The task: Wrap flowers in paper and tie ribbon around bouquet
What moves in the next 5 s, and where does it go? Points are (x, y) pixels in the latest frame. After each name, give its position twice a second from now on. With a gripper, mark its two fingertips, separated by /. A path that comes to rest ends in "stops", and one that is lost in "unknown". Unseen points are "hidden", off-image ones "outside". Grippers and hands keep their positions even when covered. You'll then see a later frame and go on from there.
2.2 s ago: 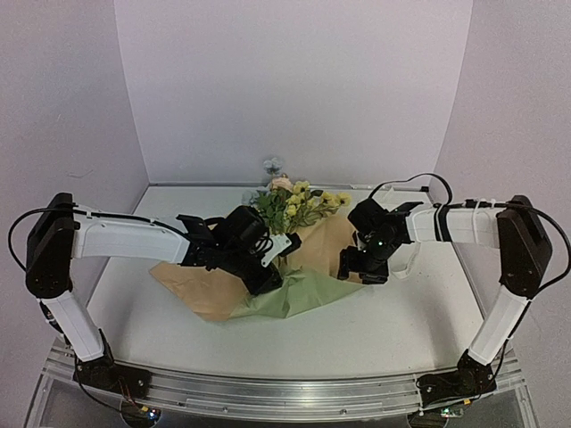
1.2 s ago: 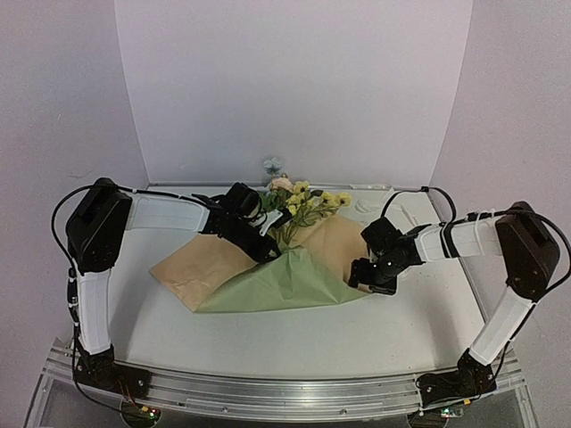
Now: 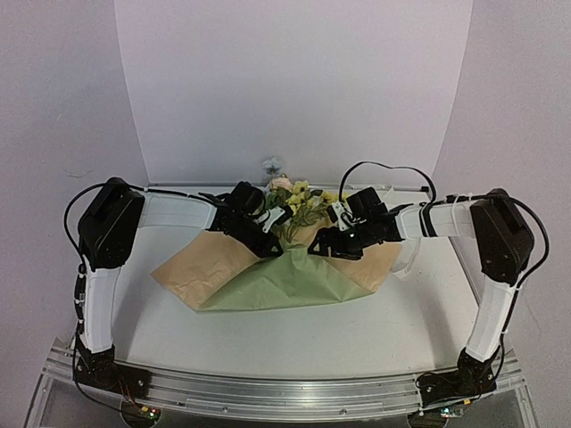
left gripper: (280, 255)/(283, 252) (276, 241)/(280, 237) (272, 227)/(277, 221) (265, 238)/(271, 232) (256, 269)/(262, 264) (242, 284)/(247, 280) (219, 273)/(229, 270) (243, 261)/(254, 257) (250, 279)/(257, 275) (249, 290)/(256, 286) (246, 296)/(252, 292)
right gripper: (332, 256)/(309, 252) (325, 258)/(310, 255) (318, 261)/(311, 258) (317, 264)/(313, 261) (321, 267)/(317, 264) (323, 270)/(319, 268) (317, 265)/(314, 262) (313, 265)/(309, 263) stops

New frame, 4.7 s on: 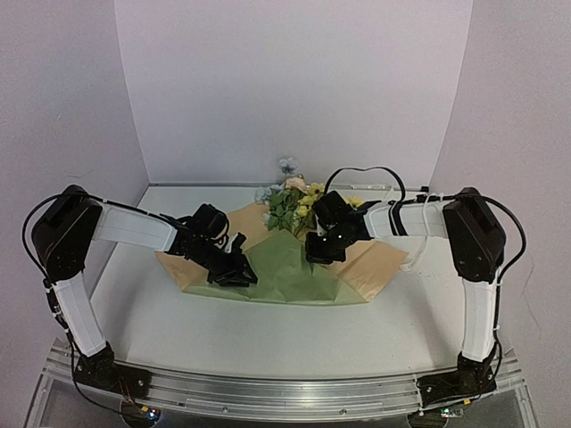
left gripper: (249, 286)/(258, 282) (245, 300)/(249, 298) (244, 301)/(250, 299) (246, 301)/(251, 299) (228, 303)/(234, 299) (230, 283)/(236, 278) (236, 289)/(241, 285) (204, 295)/(209, 290) (193, 291)/(197, 287) (228, 284)/(234, 280) (250, 282)/(256, 278)
right gripper: (310, 262)/(306, 259) (310, 265)/(307, 262) (313, 261)/(303, 258) (310, 309)/(304, 306) (311, 309)/(306, 306) (311, 309)/(306, 305) (312, 309)/(306, 305) (316, 309)/(312, 306) (333, 313)/(327, 308) (352, 311)/(340, 301) (360, 309)/(347, 296)

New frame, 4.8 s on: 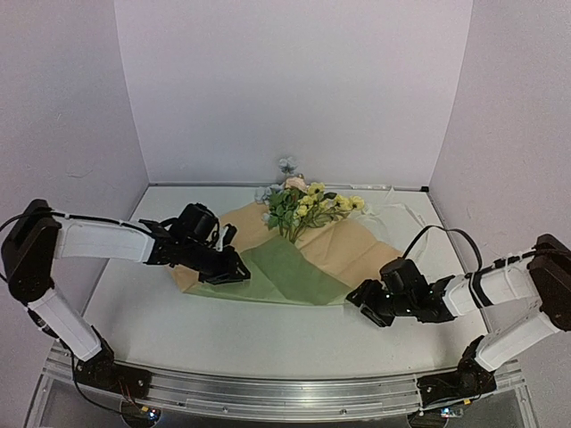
left gripper: (244, 281)/(251, 277) (257, 283)/(263, 279) (269, 285)/(275, 281) (274, 285)/(279, 282) (274, 285)/(280, 281) (275, 284)/(280, 281) (276, 284)/(281, 281) (277, 283)/(282, 280) (285, 282)/(291, 279) (303, 278)/(309, 275) (293, 280)/(298, 277)
right gripper: (360, 310)/(346, 298) (360, 308)/(347, 294) (360, 305)/(348, 290) (360, 304)/(349, 289) (360, 305)/(349, 290) (360, 305)/(350, 290) (360, 302)/(351, 289) (359, 299)/(354, 291) (358, 294)/(355, 288) (353, 290)/(352, 280) (348, 286)/(347, 276)

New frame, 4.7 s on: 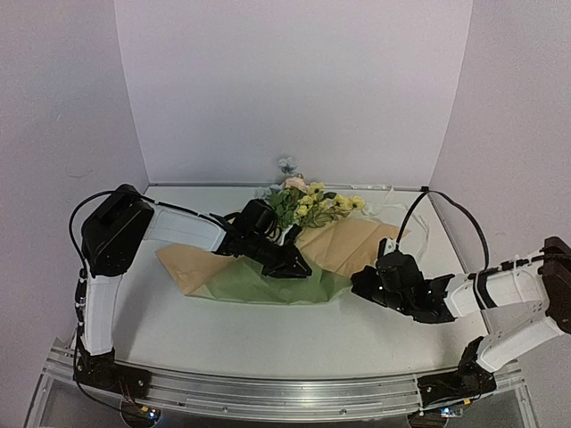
green and tan wrapping paper: (279, 255) (275, 254) (270, 254) (265, 253) (255, 252) (251, 253) (249, 255) stops
left gripper: (306, 277)/(312, 274) (286, 282)/(292, 278) (266, 286)/(271, 283) (249, 291)/(254, 287) (247, 295)/(252, 292) (249, 285)/(254, 282) (251, 244)/(263, 237) (255, 218)/(269, 209) (261, 228)/(268, 225) (259, 228)/(262, 226) (253, 238)/(257, 235)
right gripper: (352, 289)/(352, 278) (346, 284)/(345, 276) (340, 279)/(339, 273) (332, 274)/(330, 270) (304, 266)/(302, 262) (275, 273)/(273, 270) (272, 277)/(269, 273) (269, 279)/(267, 275) (271, 280)/(266, 274) (279, 283)/(265, 275) (286, 299)/(280, 294)

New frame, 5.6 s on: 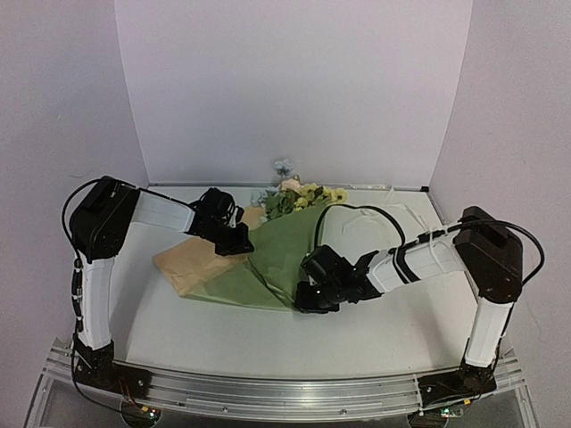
left gripper: (251, 252)/(254, 250) (252, 252)/(256, 250) (254, 252)/(258, 250) (256, 252)/(259, 250) (256, 252)/(260, 250) (256, 252)/(260, 249) (226, 263)/(233, 255) (200, 292)/(211, 278) (200, 314)/(212, 297) (203, 302)/(208, 297) (213, 292)/(216, 289)
right gripper: (301, 312)/(295, 307) (297, 311)/(292, 306) (294, 310)/(290, 306) (290, 310)/(287, 305) (284, 298)/(280, 294) (278, 296)/(274, 293) (274, 300)/(271, 296) stops

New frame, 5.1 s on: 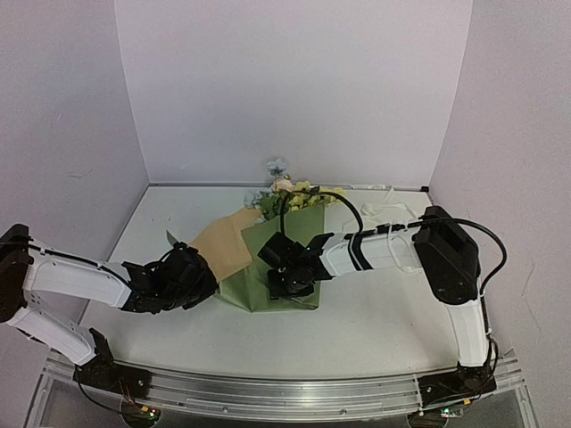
green and tan wrapping paper: (256, 259) (272, 255) (279, 255) (281, 257) stops
left gripper: (215, 290)/(219, 286) (247, 276)/(250, 273) (265, 278)/(268, 275) (277, 281)/(280, 277) (289, 282)/(292, 279) (293, 284)/(296, 281) (294, 286)/(296, 282) (295, 286)/(298, 283) (295, 287)/(298, 284) (286, 295)/(289, 290) (276, 301)/(279, 297)
right gripper: (272, 299)/(269, 295) (273, 299)/(269, 295) (279, 300)/(275, 296) (294, 290)/(286, 284) (312, 277)/(298, 267) (313, 275)/(301, 266) (321, 271)/(307, 260) (314, 269)/(301, 258) (311, 266)/(303, 259) (309, 267)/(305, 262) (309, 271)/(306, 266)

